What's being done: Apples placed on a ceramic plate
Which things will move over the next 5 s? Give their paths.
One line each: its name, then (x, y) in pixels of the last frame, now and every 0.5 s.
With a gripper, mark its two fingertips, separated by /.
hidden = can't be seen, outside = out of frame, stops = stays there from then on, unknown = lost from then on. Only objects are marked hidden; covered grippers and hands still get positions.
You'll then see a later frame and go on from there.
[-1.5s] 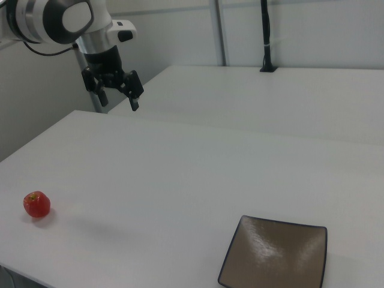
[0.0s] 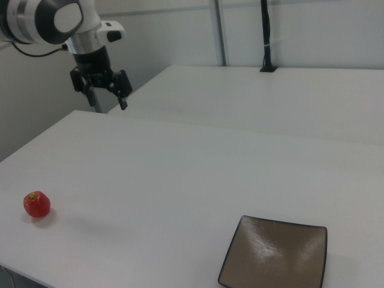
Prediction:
red apple: (37, 205) (37, 205) (37, 205) (37, 205) (37, 205) (37, 205) (38, 205) (41, 192) (46, 172) (80, 154) (114, 135)
gripper: (125, 108)/(97, 105) (80, 108)/(52, 106) (44, 128)/(16, 128) (42, 161)/(14, 162) (39, 188)/(11, 191) (47, 199)/(20, 203) (49, 203)/(26, 207) (50, 203)/(30, 206) (56, 174)/(36, 177) (70, 134)/(51, 135) (108, 118)/(88, 116)

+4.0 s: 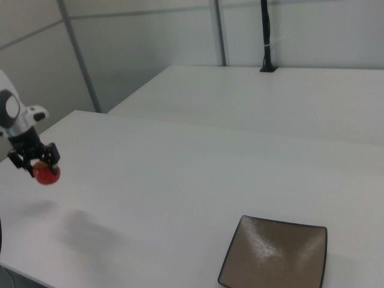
red apple: (46, 172) (80, 153) (114, 135) (149, 121) (195, 162) (242, 203) (265, 227) (267, 236) (269, 246) stops
gripper: (56, 174)/(37, 176) (70, 134)/(51, 134) (108, 118)/(88, 116) (161, 122)/(138, 120) (227, 153)/(201, 152) (269, 209)/(241, 210) (285, 240)/(256, 241) (289, 247)/(252, 248) (290, 246)/(252, 247) (284, 193)/(246, 195) (231, 131)/(198, 128)

